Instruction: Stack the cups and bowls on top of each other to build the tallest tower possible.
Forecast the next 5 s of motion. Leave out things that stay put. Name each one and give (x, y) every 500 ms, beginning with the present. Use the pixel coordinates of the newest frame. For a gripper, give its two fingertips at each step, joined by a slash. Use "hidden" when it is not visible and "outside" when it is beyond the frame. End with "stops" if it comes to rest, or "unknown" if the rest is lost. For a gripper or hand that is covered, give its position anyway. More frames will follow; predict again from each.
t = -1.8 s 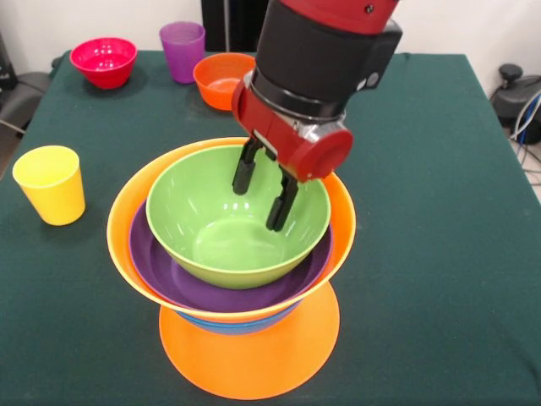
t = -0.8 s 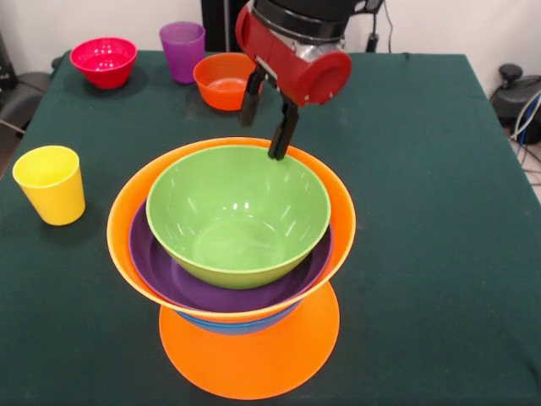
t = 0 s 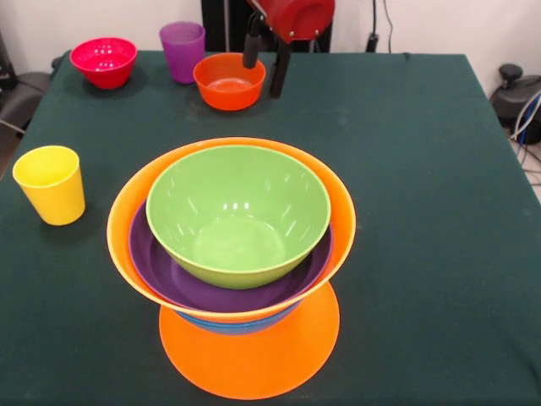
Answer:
gripper: (269, 91)/(252, 69) (261, 90)/(248, 71) (242, 103)/(232, 86) (242, 98)/(231, 81) (204, 76)/(194, 59) (157, 76)/(148, 59) (132, 101)/(123, 84) (124, 117)/(114, 99) (86, 125)/(78, 105) (27, 135)/(21, 115) (22, 160)/(18, 139)

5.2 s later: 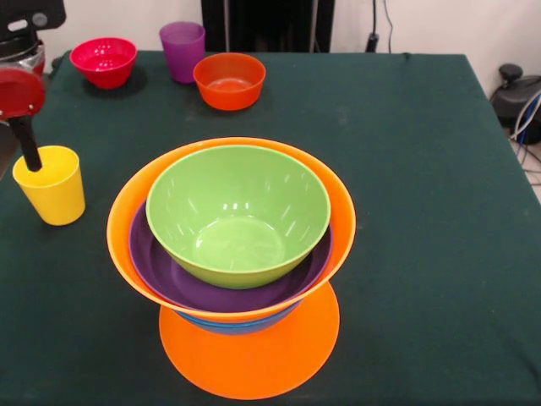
gripper: (35, 167)/(30, 147) (51, 176)/(45, 156) (52, 170)/(50, 165) (52, 167)/(52, 167) (57, 178)/(48, 157) (62, 165)/(53, 145) (76, 151)/(68, 131) (77, 155)/(69, 136) (75, 159)/(67, 141) (74, 152)/(66, 134) (57, 124)/(49, 106)

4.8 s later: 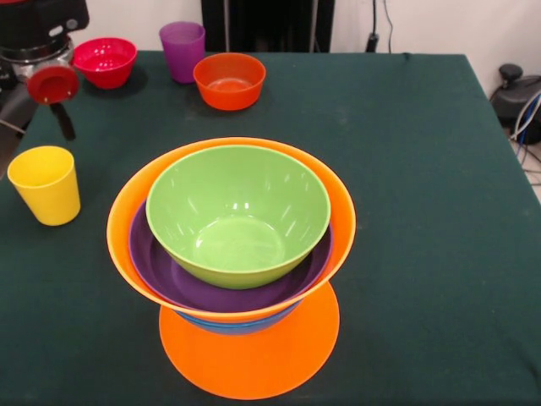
yellow cup: (45, 185) (45, 185) (46, 185) (50, 183) (60, 181) (59, 177) (54, 162) (42, 141) (59, 129) (107, 121) (138, 96)
gripper: (68, 137)/(59, 119) (51, 123)/(42, 105) (56, 143)/(48, 125) (73, 171)/(65, 153) (76, 181)/(68, 163) (57, 172)/(57, 172) (51, 157)/(51, 157) (31, 135)/(31, 135) (40, 123)/(40, 123) (90, 118)/(90, 118) (119, 90)/(119, 90)

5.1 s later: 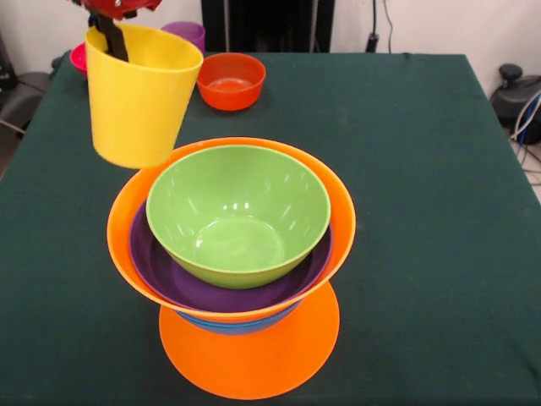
yellow cup: (141, 94) (159, 68) (221, 71) (270, 123) (255, 177) (241, 203) (243, 202) (249, 198) (252, 198) (264, 201) (266, 208)
gripper: (119, 90)/(119, 90) (112, 50)/(112, 50) (184, 54)/(184, 54) (247, 114)/(247, 114) (224, 177)/(224, 177) (209, 194)/(209, 194) (214, 194)/(214, 194) (221, 191)/(221, 191) (222, 189)/(222, 189) (237, 191)/(237, 191) (253, 202)/(241, 193)

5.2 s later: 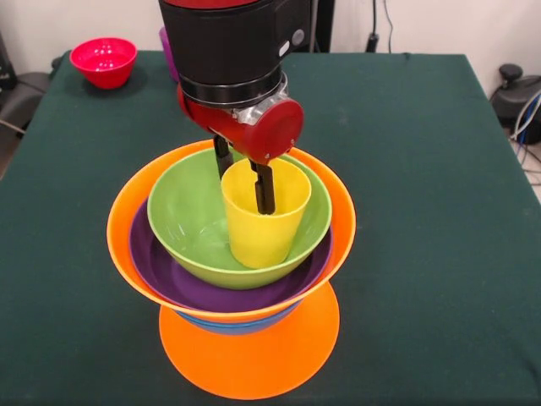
gripper: (261, 209)/(234, 188) (257, 213)/(229, 193) (243, 197)/(215, 176) (231, 152)/(201, 132) (224, 97)/(194, 79) (192, 54)/(169, 36) outside outside (36, 31)/(30, 15) (63, 66)/(56, 49) (113, 74)/(104, 58)

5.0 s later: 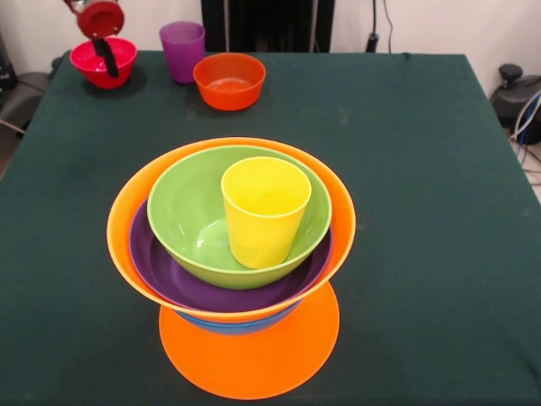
gripper: (113, 74)/(104, 58) (140, 75)/(129, 59) (136, 72)/(126, 56) (127, 69)/(115, 53) (132, 75)/(120, 60) (143, 94)/(131, 80) (153, 104)/(140, 91) (150, 103)/(137, 90) (131, 93)/(118, 79) (118, 83)/(105, 68) (104, 77)/(93, 62)

